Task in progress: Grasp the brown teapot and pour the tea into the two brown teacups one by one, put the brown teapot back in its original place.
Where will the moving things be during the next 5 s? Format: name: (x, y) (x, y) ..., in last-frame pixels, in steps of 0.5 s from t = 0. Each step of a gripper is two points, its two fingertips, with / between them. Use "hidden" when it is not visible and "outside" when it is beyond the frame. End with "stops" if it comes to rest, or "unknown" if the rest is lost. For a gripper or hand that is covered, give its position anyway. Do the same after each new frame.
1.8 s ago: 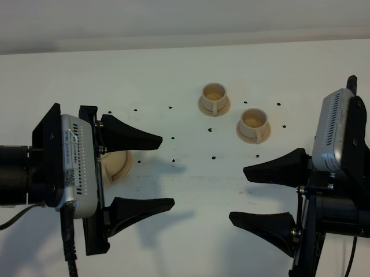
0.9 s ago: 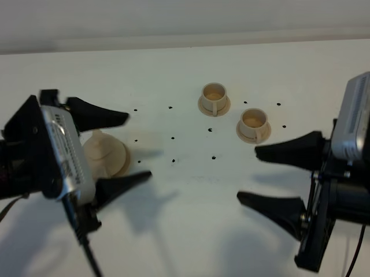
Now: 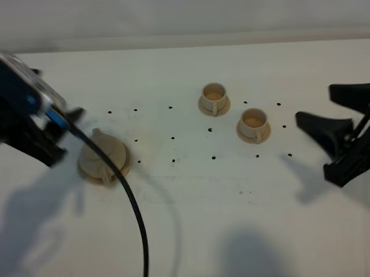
left gripper: (40, 72)/(83, 110) outside outside outside outside outside outside outside outside (60, 118)/(100, 134) (62, 141)/(101, 152)
right gripper: (330, 91)/(296, 117) (368, 73)/(356, 92) outside outside outside outside outside outside outside outside outside

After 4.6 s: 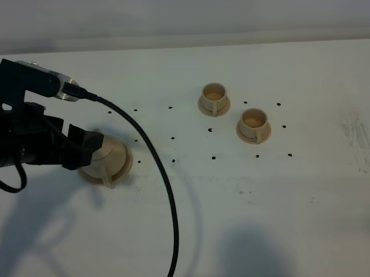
left gripper: (63, 122)/(103, 137) (62, 146)/(100, 156) (62, 169)/(97, 175) (61, 184)/(95, 186) (60, 192)/(95, 192) (59, 199)/(94, 197) (66, 192)/(100, 189) (73, 185)/(106, 181) (79, 178)/(112, 173) (87, 178)/(119, 173) (90, 178)/(123, 173)

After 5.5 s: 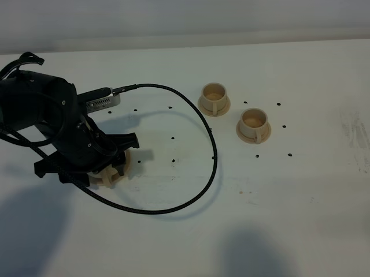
brown teapot: (102, 157) (102, 157) (102, 157) (102, 157) (102, 157) (102, 157) (101, 157) (99, 156) (97, 156) (96, 153) (99, 146)
left gripper: (90, 180)/(123, 175) (86, 181)/(119, 176) (90, 178)/(119, 174) (95, 179)/(115, 175) (100, 179)/(111, 176) (99, 179)/(108, 177) (96, 179)/(105, 178) (90, 179)/(99, 178) (86, 177)/(95, 177) (83, 174)/(92, 175) (82, 168)/(91, 170)

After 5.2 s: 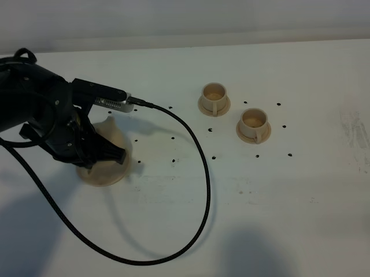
brown teapot: (101, 141) (113, 125) (128, 115) (150, 105) (179, 100) (200, 96) (207, 96) (214, 92) (218, 91) (216, 95) (214, 99)
left gripper: (83, 164)/(91, 167) (91, 146)/(99, 149) (103, 133)/(110, 137) (123, 119)/(129, 124) (151, 110)/(157, 115) (170, 104)/(176, 110) (176, 103)/(181, 109) (182, 97)/(187, 103) (186, 93)/(190, 100) (184, 93)/(187, 100) (183, 93)/(185, 100)

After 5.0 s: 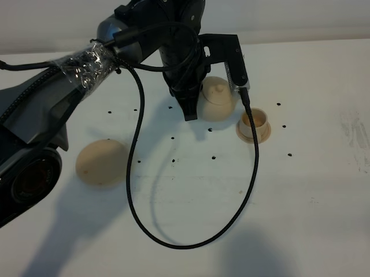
brown teapot: (214, 99) (215, 98) (215, 98) (218, 96) (224, 100) stops
left gripper: (183, 93)/(185, 100) (184, 92)/(186, 99) (185, 90)/(186, 97) (188, 88)/(189, 95) (195, 90)/(195, 97) (195, 90)/(195, 97) (198, 88)/(198, 95) (200, 87)/(200, 94) (200, 86)/(200, 93) (201, 83)/(200, 90) (201, 82)/(200, 89)

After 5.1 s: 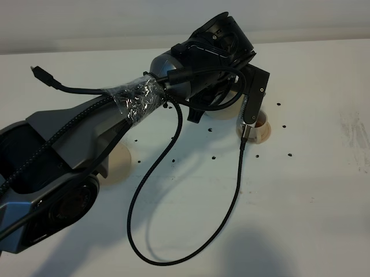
left gripper: (201, 82)/(199, 89) (202, 81)/(199, 88) (202, 80)/(199, 87) (202, 79)/(199, 86) (203, 77)/(201, 84) (205, 75)/(202, 82) (206, 74)/(203, 81) (208, 74)/(205, 80) (209, 72)/(206, 78) (210, 70)/(207, 77) (210, 69)/(207, 76)

